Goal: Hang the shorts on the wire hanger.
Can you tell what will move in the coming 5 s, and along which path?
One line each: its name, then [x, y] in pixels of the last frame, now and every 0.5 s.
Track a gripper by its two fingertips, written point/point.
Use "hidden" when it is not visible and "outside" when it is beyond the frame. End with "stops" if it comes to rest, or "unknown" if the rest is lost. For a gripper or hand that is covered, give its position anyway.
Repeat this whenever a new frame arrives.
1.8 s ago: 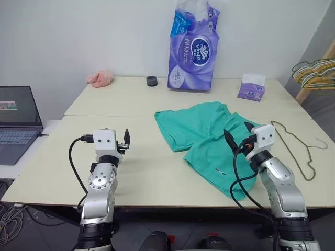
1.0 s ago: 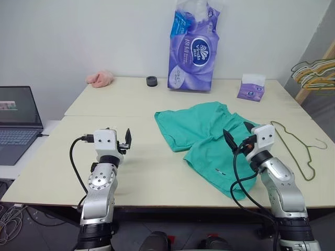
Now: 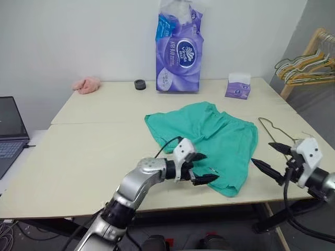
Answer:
green shorts: [208, 142] [202, 141] [197, 139] [190, 135] [187, 133] [187, 133] [190, 143] [192, 160] [192, 168] [193, 171] [195, 174]
olive green wire hanger: [287, 144] [279, 139] [275, 136] [274, 135] [277, 134] [279, 135] [280, 135] stops
left gripper: [207, 156]/[219, 176] [218, 166]/[229, 187] [215, 167]/[223, 182] [195, 155]/[199, 162] [180, 149]/[182, 151] [171, 151]/[172, 154] [157, 172]/[158, 176] [147, 203]/[147, 207] [148, 213]/[150, 221] [154, 202]/[158, 222] [160, 183]/[163, 209]
right gripper: [251, 159]/[268, 143] [248, 173]/[263, 154] [246, 174]/[259, 154] [247, 163]/[258, 143] [239, 151]/[246, 131] [232, 141]/[233, 131] [237, 156]/[237, 154] [245, 183]/[245, 181] [246, 193]/[247, 190] [249, 196]/[246, 177] [253, 184]/[256, 159]

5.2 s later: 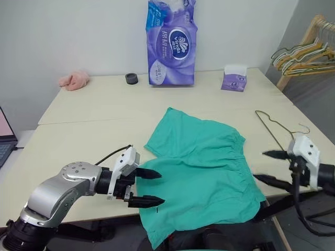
green shorts: [195, 175] [195, 175] [191, 176] [187, 176] stops
olive green wire hanger: [283, 135] [283, 135] [276, 132] [270, 130] [269, 131] [249, 130] [214, 122] [190, 131] [186, 134] [188, 138] [192, 142]
left gripper: [162, 176]/[165, 201] [179, 151]/[188, 176] [191, 141]/[200, 166] [200, 137]/[208, 164] [200, 136]/[209, 162] [169, 110]/[184, 125] [155, 112]/[168, 121] [162, 142]/[171, 154] [166, 153]/[170, 160] [168, 160]/[170, 162] [170, 159]/[171, 162]
right gripper: [253, 175]/[262, 153] [266, 154]/[285, 145] [275, 150]/[291, 145] [281, 150]/[293, 147] [282, 150]/[285, 149] [270, 154]/[272, 152] [247, 124]/[248, 122] [225, 123]/[225, 120] [221, 124]/[222, 122] [222, 131]/[223, 125] [224, 156]/[227, 131]

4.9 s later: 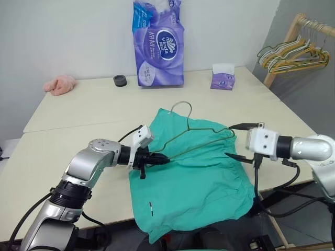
olive green wire hanger: [191, 140] [198, 150] [201, 155] [201, 156] [203, 153] [213, 150] [241, 151] [276, 160] [271, 163] [264, 165] [273, 166]
left gripper: [169, 158]/[171, 161] [173, 162]/[174, 165] [174, 164]/[176, 167] [175, 162]/[176, 167] [176, 154]/[178, 168] [175, 143]/[179, 162] [174, 137]/[180, 153] [179, 134]/[185, 151] [178, 131]/[184, 149] stops
right gripper: [225, 153]/[228, 128] [221, 166]/[224, 142] [222, 165]/[224, 158] [223, 166]/[224, 163] [224, 167]/[225, 164] [233, 167]/[234, 165] [258, 180]/[259, 177] [285, 196]/[287, 194] [280, 201]/[281, 199] [273, 203]/[275, 200] [279, 204]/[281, 201]

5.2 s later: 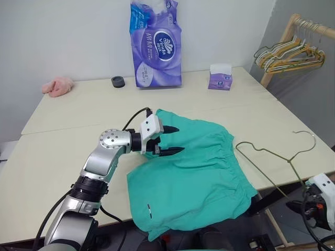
olive green wire hanger: [281, 167] [268, 163] [258, 159] [248, 154] [234, 140] [220, 131] [209, 143] [205, 149] [204, 149] [208, 148] [212, 146]
left gripper: [180, 130]/[185, 149] [180, 129]/[186, 148] [180, 127]/[185, 146] [180, 125]/[185, 144] [174, 115]/[183, 133] [172, 102]/[182, 122] [178, 116]/[181, 141] [177, 135]/[176, 160] [175, 146]/[176, 162] [179, 156]/[179, 159] [182, 156]/[182, 159]
right gripper: [285, 204]/[287, 202] [275, 200]/[277, 197] [266, 193]/[267, 191] [256, 187]/[258, 185] [244, 170]/[245, 168] [232, 158]/[233, 156] [226, 166]/[227, 164] [225, 167]/[226, 165] [225, 167]/[226, 164] [233, 167]/[233, 157] [249, 168]/[249, 147]

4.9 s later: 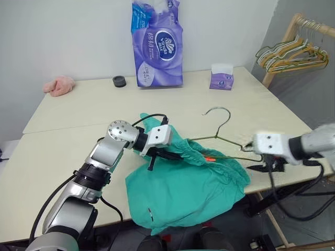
green shorts: [183, 177] [182, 177] [182, 176] [182, 176] [187, 176] [192, 175] [198, 173] [211, 165] stops
olive green wire hanger: [213, 146] [209, 144] [205, 143] [204, 143] [205, 142] [198, 152] [202, 153] [215, 143] stops
left gripper: [182, 156]/[183, 159] [179, 155]/[180, 158] [176, 154]/[177, 156] [176, 154]/[177, 156] [177, 153]/[178, 156] [169, 160]/[169, 163] [173, 161]/[173, 163] [184, 151]/[185, 153] [185, 152]/[185, 154] [185, 153]/[186, 155] [187, 152]/[188, 154]
right gripper: [246, 168]/[244, 146] [260, 170]/[270, 151] [234, 189]/[248, 176] [229, 187]/[239, 179] [243, 176]/[244, 174] [247, 172]/[248, 169] [254, 157]/[255, 155] [233, 141]/[234, 138] [240, 152]/[245, 137] [240, 159]/[248, 136] [236, 161]/[242, 138]

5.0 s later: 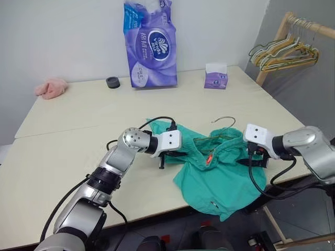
green shorts: [213, 166] [211, 166] [212, 166] [211, 166] [211, 167] [212, 168] [212, 168] [212, 168] [209, 166] [259, 168] [315, 139]
olive green wire hanger: [217, 143] [215, 142] [213, 140] [211, 139] [213, 140] [214, 141] [214, 142] [215, 142] [224, 138] [298, 135] hidden
left gripper: [187, 152]/[188, 154] [187, 151]/[187, 154] [183, 140]/[188, 150] [174, 132]/[180, 149] [171, 135]/[174, 147] [167, 136]/[168, 140] [169, 132]/[169, 141] [171, 127]/[170, 142] [162, 122]/[167, 138] [222, 135]/[226, 155] [261, 110]/[268, 133]
right gripper: [236, 161]/[242, 138] [232, 153]/[236, 145] [233, 154]/[235, 150] [234, 156]/[235, 154] [235, 158]/[236, 156] [237, 160]/[238, 158] [237, 162]/[238, 160] [237, 164]/[238, 162] [236, 170]/[237, 168] [293, 170]/[294, 168] outside

